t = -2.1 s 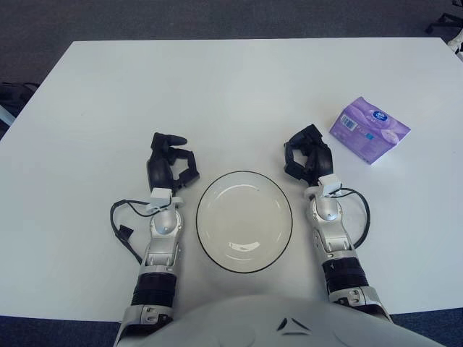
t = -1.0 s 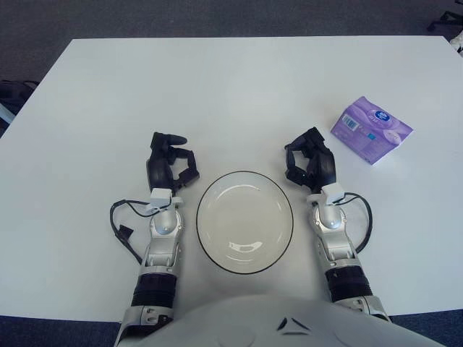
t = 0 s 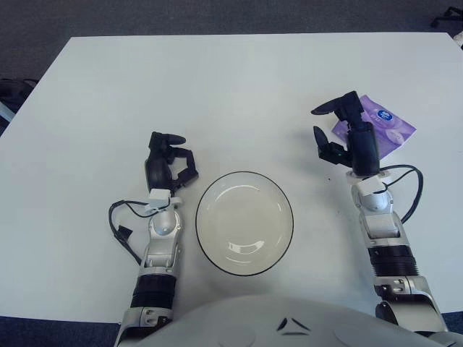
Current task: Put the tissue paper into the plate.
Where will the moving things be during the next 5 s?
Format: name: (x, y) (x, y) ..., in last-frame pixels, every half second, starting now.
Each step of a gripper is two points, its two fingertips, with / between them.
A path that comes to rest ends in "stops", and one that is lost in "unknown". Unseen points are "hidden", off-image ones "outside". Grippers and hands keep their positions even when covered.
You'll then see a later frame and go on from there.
right gripper: (315, 127)/(311, 112) (347, 81)/(354, 61) (379, 36)/(397, 10) (390, 53)/(394, 12) (395, 86)/(379, 28) (402, 113)/(367, 42) (409, 119)/(364, 47) (405, 126)/(357, 57) (394, 132)/(349, 69) (367, 128)/(343, 79) (367, 137)/(344, 92)

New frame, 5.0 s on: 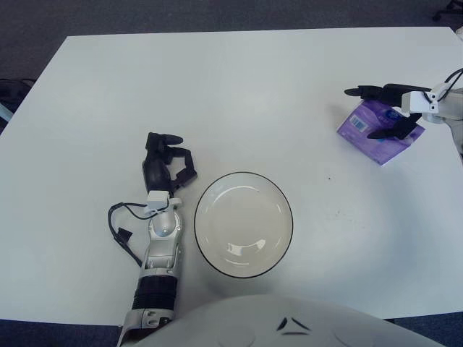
purple tissue pack: (381, 130) (379, 131) (377, 134) (375, 142) (373, 149) (372, 153) (372, 142) (370, 138) (366, 136) (359, 131) (355, 113)
left gripper: (170, 151)/(183, 140) (170, 151)/(183, 140) (169, 151)/(182, 140) (167, 153)/(180, 142) (166, 155)/(177, 144) (164, 157)/(175, 147) (166, 160)/(176, 149) (164, 161)/(174, 150) stops
right gripper: (367, 137)/(344, 92) (363, 129)/(348, 85) (357, 132)/(348, 93) (360, 147)/(351, 102) (364, 162)/(355, 110) (366, 172)/(358, 114) (363, 161)/(361, 101) (361, 154)/(362, 107) (359, 152)/(361, 111) (355, 146)/(359, 106) (351, 125)/(359, 84)

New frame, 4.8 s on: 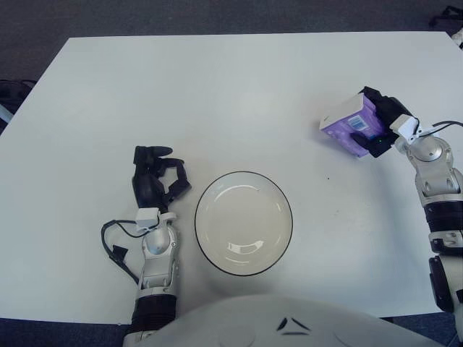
purple tissue pack: (355, 124) (356, 97) (352, 74) (327, 75) (296, 93) (298, 92) (292, 100) (269, 178) (267, 203) (268, 205) (249, 195)
left gripper: (163, 162)/(172, 150) (162, 159)/(171, 148) (160, 157)/(170, 145) (162, 154)/(172, 143) (163, 153)/(172, 141) stops
right gripper: (352, 134)/(360, 95) (351, 110)/(359, 68) (346, 88)/(354, 43) (321, 95)/(323, 47) (293, 114)/(290, 68) (295, 113)/(292, 67) (293, 123)/(285, 78) (290, 180)/(255, 165) (291, 197)/(250, 193) (292, 199)/(250, 197) (268, 213)/(229, 177)

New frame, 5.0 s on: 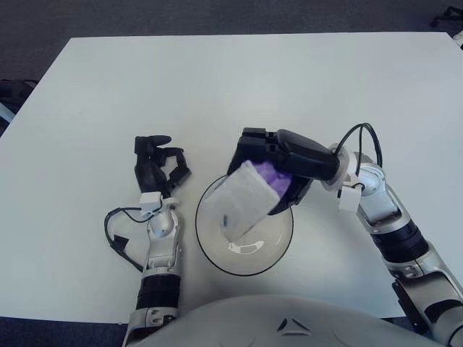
purple tissue pack: (249, 195) (245, 184) (248, 186) (254, 183) (263, 172) (270, 165) (233, 171) (231, 168) (231, 168) (227, 155) (218, 140)
right gripper: (268, 213)/(229, 177) (262, 200)/(213, 137) (264, 201)/(215, 132) (271, 197)/(220, 129) (281, 187)/(231, 114) (288, 173)/(242, 100) (289, 176)/(239, 105) (294, 190)/(231, 124) (291, 191)/(229, 130) (302, 171)/(249, 107) (310, 166)/(277, 124)

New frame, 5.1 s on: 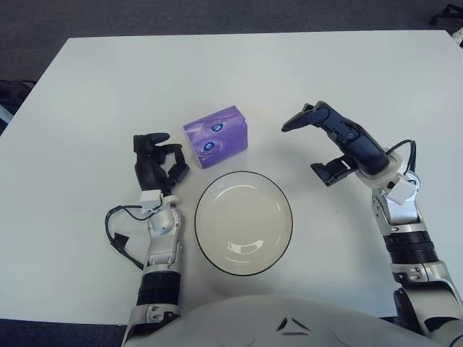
right gripper: (312, 166)/(282, 130) (301, 152)/(282, 127) (289, 139)/(282, 124) (268, 126)/(248, 103) (252, 137)/(209, 83) (244, 141)/(186, 86) (241, 147)/(175, 99) (239, 146)/(176, 103) (238, 146)/(177, 107) (237, 146)/(185, 112) (237, 146)/(197, 117)

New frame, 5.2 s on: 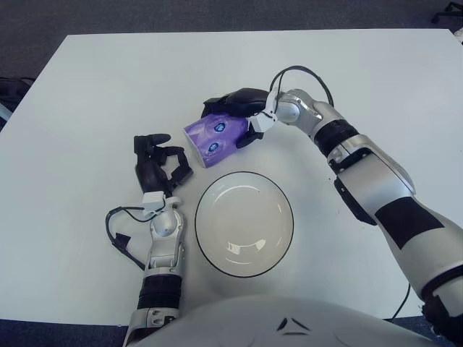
purple tissue pack: (217, 137) (221, 136) (223, 134) (224, 128) (231, 131) (247, 164) (271, 194) (282, 196) (275, 198) (266, 200) (257, 203)
right gripper: (237, 146)/(202, 119) (234, 143)/(210, 121) (235, 142)/(212, 119) (238, 137)/(216, 108) (251, 141)/(226, 107) (275, 163)/(240, 138) (300, 177)/(258, 175) (310, 185)/(267, 180) (308, 191)/(257, 170) (304, 191)/(245, 158) (300, 191)/(232, 145)

